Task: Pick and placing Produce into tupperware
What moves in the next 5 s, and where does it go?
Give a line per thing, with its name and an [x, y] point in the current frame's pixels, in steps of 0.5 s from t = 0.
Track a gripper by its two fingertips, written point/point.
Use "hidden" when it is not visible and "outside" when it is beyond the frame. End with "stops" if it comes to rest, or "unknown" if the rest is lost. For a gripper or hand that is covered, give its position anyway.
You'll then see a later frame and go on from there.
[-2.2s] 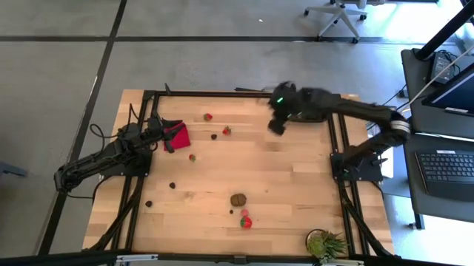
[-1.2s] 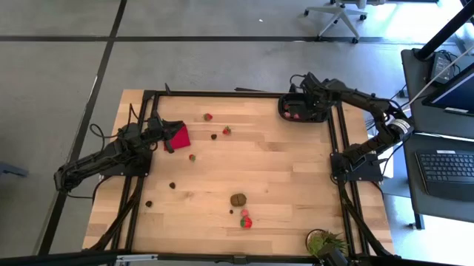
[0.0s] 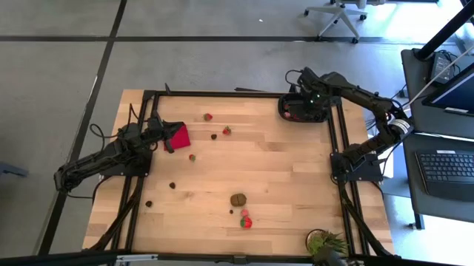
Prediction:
robot's right gripper: [302, 115]/[310, 113] [261, 100]/[266, 95] [243, 110]/[247, 100] [233, 125]/[235, 108] [230, 131]/[231, 114] [227, 135]/[227, 119] [226, 139]/[227, 123] [227, 137]/[228, 121] [226, 138]/[228, 122] [224, 137]/[229, 123] [222, 140]/[227, 126]

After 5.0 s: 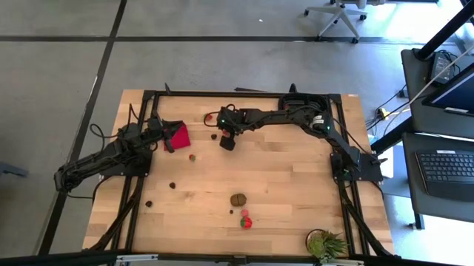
small strawberry: [227, 132] [226, 132] [226, 132] hidden hidden hidden [294, 112] stops
robot's right gripper: [222, 140]/[227, 126] [224, 138]/[227, 130] [230, 136]/[232, 131] [255, 117]/[258, 112] [284, 107]/[289, 104] [290, 114]/[297, 110] [291, 115]/[301, 108] [267, 97]/[277, 88] [249, 149]/[252, 135] [239, 181]/[240, 167] [239, 187]/[240, 172]

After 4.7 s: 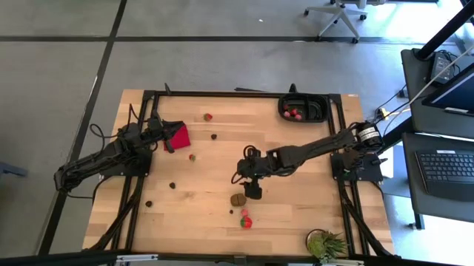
brown kiwi: [238, 199] [238, 199] [238, 199] [238, 199] [238, 199] [238, 199] hidden hidden hidden [318, 109] [318, 109]
robot's right gripper: [240, 185]/[241, 170] [240, 189]/[240, 173] [239, 194]/[239, 176] [239, 208]/[236, 191] [238, 210]/[236, 194] [237, 206]/[235, 193] [236, 200]/[234, 188] [256, 134]/[263, 124] [303, 97]/[315, 95] [314, 109]/[326, 107] [313, 112]/[324, 110]

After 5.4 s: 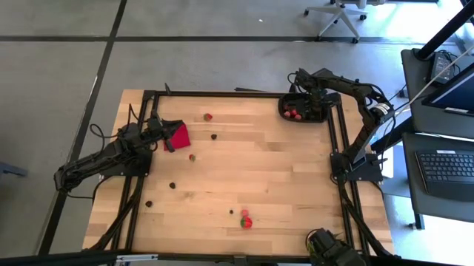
robot's right gripper: [311, 112]/[325, 110] [298, 102]/[313, 98] [257, 135]/[265, 123] [247, 194]/[247, 177] [237, 215]/[240, 200] [238, 222]/[239, 205] [242, 230]/[241, 212] [245, 233]/[242, 216] stops

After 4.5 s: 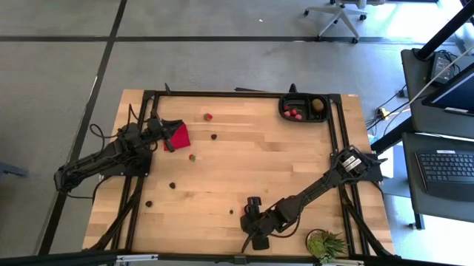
robot's right gripper: [245, 231]/[244, 218] [245, 231]/[244, 219] [244, 231]/[244, 219] [246, 215]/[248, 205] [243, 162]/[247, 152] [254, 107]/[262, 101] [285, 95]/[293, 91] [296, 111]/[304, 107] [297, 114]/[306, 108] [289, 105]/[300, 100] [252, 133]/[259, 123]

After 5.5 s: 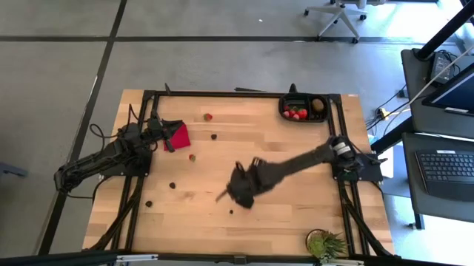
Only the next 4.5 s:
robot's right gripper: [245, 189]/[249, 176] [239, 211]/[241, 198] [245, 211]/[247, 199] [246, 209]/[247, 202] [249, 187]/[250, 182] [263, 134]/[266, 130] [282, 102]/[286, 100] [285, 96]/[289, 94] [287, 100]/[291, 99] [286, 102]/[291, 101]

